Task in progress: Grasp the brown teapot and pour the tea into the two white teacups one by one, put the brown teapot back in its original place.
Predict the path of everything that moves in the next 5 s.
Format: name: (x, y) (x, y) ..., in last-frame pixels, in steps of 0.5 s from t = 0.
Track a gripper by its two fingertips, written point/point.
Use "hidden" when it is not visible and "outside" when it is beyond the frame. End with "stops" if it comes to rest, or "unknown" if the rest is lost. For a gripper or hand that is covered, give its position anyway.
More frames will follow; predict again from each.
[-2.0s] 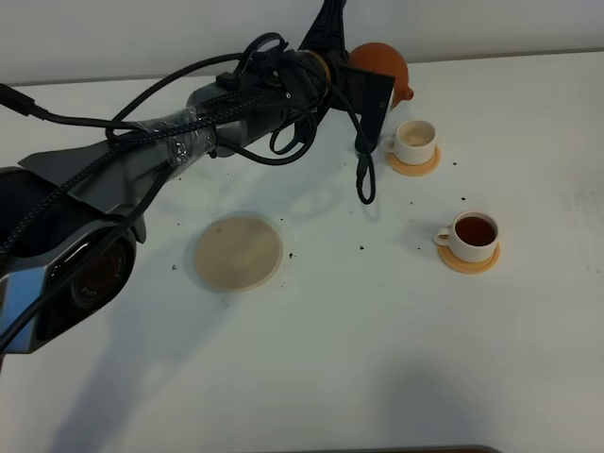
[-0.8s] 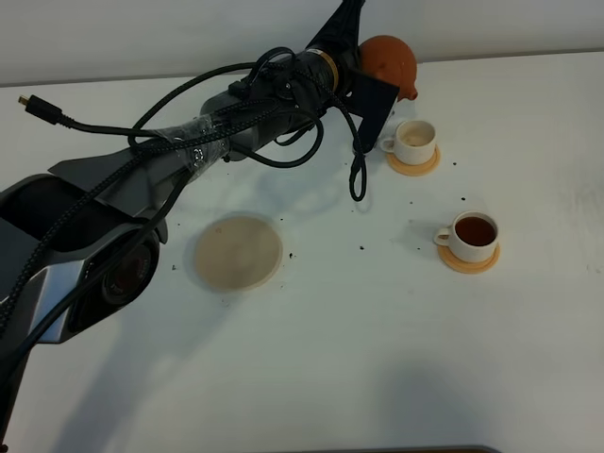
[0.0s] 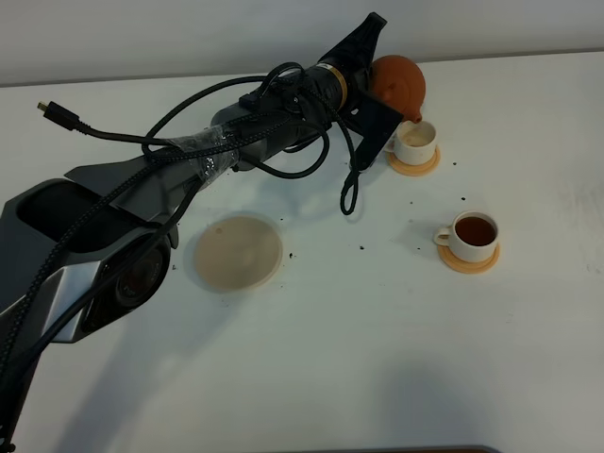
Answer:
brown teapot: (394, 86) (401, 85) (405, 80) (410, 76) (411, 76) (407, 74) (407, 73) (408, 72) (409, 72) stops
black robot gripper: (372, 68)/(369, 59) (380, 65)/(376, 55) (385, 58)/(381, 48) (391, 52)/(386, 42) (393, 50)/(388, 41) (391, 49)/(386, 39) (390, 47)/(386, 38) (392, 46)/(387, 37) (393, 45)/(388, 36) stops

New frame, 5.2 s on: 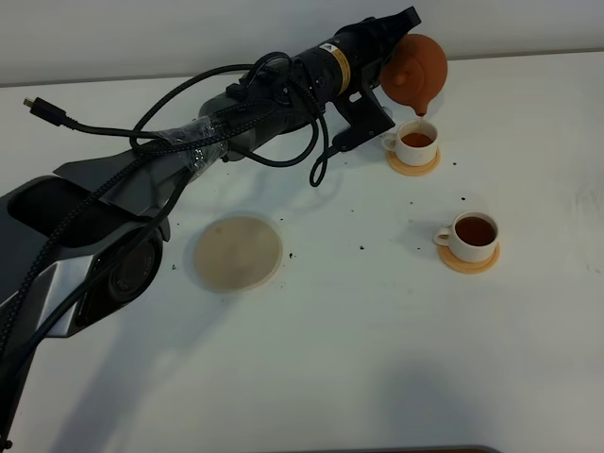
brown teapot: (413, 71) (415, 68) (417, 66) (412, 65) (412, 66) (412, 67) (406, 62) (379, 59) (340, 68) (349, 141) (352, 148)
black robot gripper: (397, 43)/(393, 34) (399, 41)/(395, 31) (400, 38)/(396, 29) (395, 37)/(391, 28) (395, 38)/(390, 28) (395, 38)/(390, 29) (383, 38)/(379, 28) (348, 52)/(344, 42) (304, 84)/(298, 75) (316, 153)/(308, 144) (321, 163)/(311, 154)

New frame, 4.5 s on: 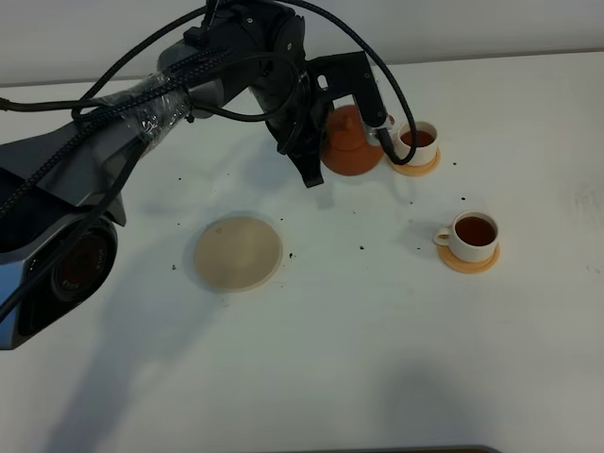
brown teapot: (349, 141) (353, 148) (324, 145) (295, 143) (263, 183) (247, 226) (242, 239) (236, 243) (231, 247) stops
black robot gripper: (315, 153)/(308, 143) (322, 163)/(312, 154) (295, 168)/(284, 162) (269, 174)/(256, 170) (242, 220)/(228, 216) (230, 264)/(216, 261) (225, 277)/(211, 273) (219, 279)/(205, 275) (211, 283)/(197, 278) (189, 289)/(171, 282) (166, 294)/(146, 286)

